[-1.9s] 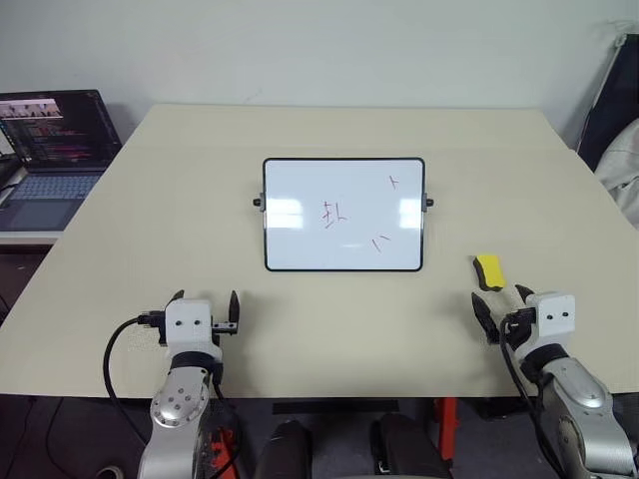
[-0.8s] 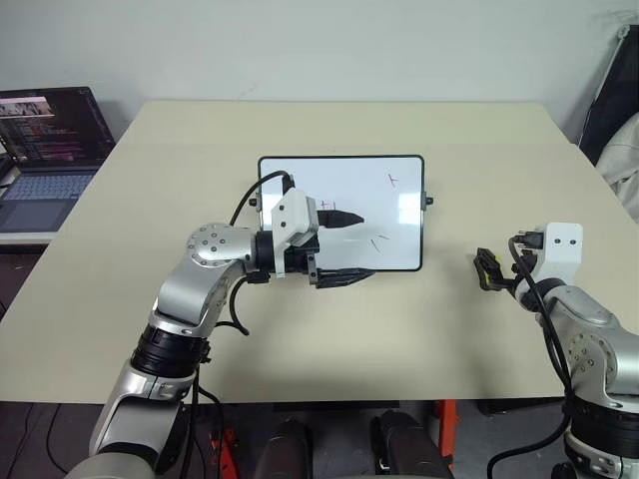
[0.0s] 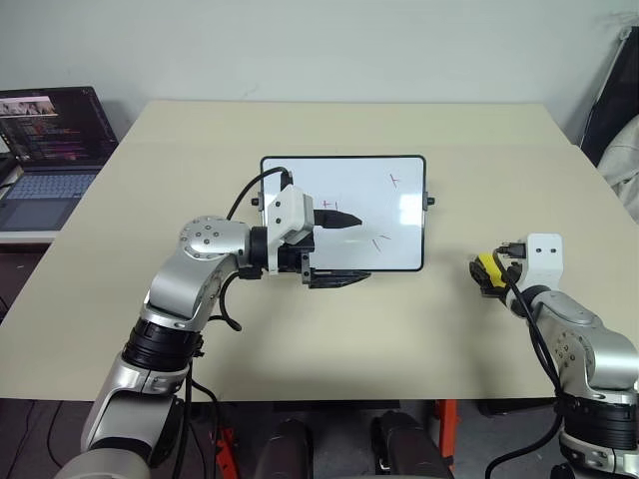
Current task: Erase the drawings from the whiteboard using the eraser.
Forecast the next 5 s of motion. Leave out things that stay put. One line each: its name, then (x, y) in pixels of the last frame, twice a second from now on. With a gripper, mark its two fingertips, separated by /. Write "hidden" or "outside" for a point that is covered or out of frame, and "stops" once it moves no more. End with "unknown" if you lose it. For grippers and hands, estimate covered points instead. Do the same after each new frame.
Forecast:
yellow and black eraser: (489, 272) (491, 269) (447, 221) (408, 177) (402, 191) (401, 185) (396, 198) (400, 246) (391, 257) (348, 212) (329, 211)
left gripper: (362, 223)/(371, 274) (358, 226)/(369, 275) (337, 216)/(356, 260) (321, 206)/(346, 244) (323, 210)/(346, 247) (318, 212)/(344, 249) (262, 213)/(296, 240) (236, 225)/(273, 247) (234, 228)/(272, 250) (243, 228)/(280, 252) (251, 228)/(287, 254)
right gripper: (471, 262)/(512, 256) (477, 259)/(502, 256) (432, 217)/(457, 211) (393, 179)/(416, 170) (390, 195)/(411, 184) (389, 190)/(410, 178) (379, 199)/(404, 190) (380, 244)/(406, 238) (369, 254)/(395, 248) (328, 214)/(352, 202) (321, 220)/(332, 201)

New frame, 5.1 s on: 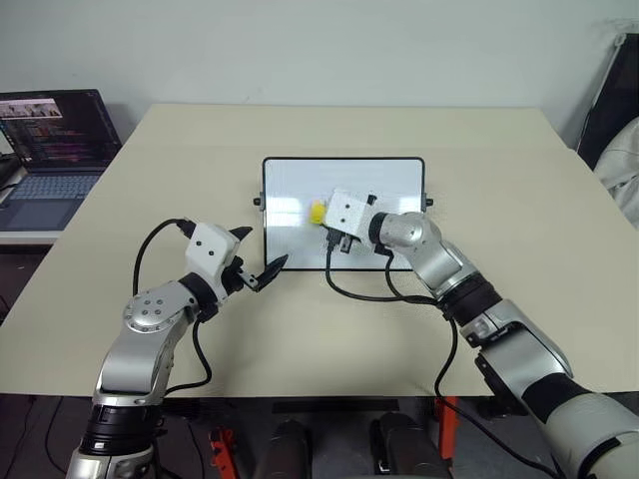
yellow and black eraser: (326, 214) (335, 192) (334, 229) (371, 249) (421, 305) (422, 283) (392, 233) (373, 250) (393, 242) (431, 239) (469, 236)
left gripper: (253, 229)/(289, 254) (254, 231)/(289, 257) (257, 231)/(291, 258) (267, 233)/(300, 260) (294, 242)/(323, 275) (299, 243)/(326, 278) (297, 246)/(323, 280) (297, 246)/(323, 281) (304, 246)/(329, 282) (333, 244)/(354, 284) (363, 242)/(380, 285)
right gripper: (321, 224)/(329, 204) (330, 201)/(339, 183) (326, 236)/(338, 218) (350, 249)/(376, 237) (399, 304)/(423, 294) (401, 281)/(426, 273) (381, 238)/(401, 225) (368, 258)/(380, 242) (385, 249)/(400, 234) (419, 240)/(440, 232) (454, 232)/(479, 231)

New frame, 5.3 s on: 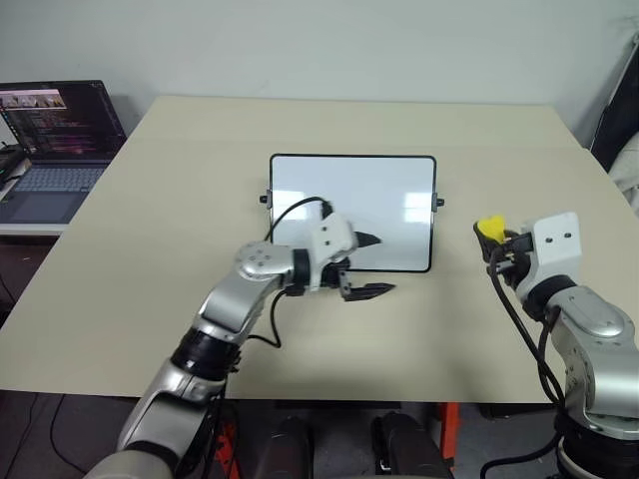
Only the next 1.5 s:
yellow and black eraser: (492, 235) (481, 263) stops
left gripper: (381, 241)/(395, 286) (429, 249)/(431, 297) (406, 259)/(410, 303) (251, 237)/(292, 250)
right gripper: (474, 227)/(503, 230) (466, 253)/(493, 252) (465, 249)/(503, 244) (472, 261)/(521, 257)

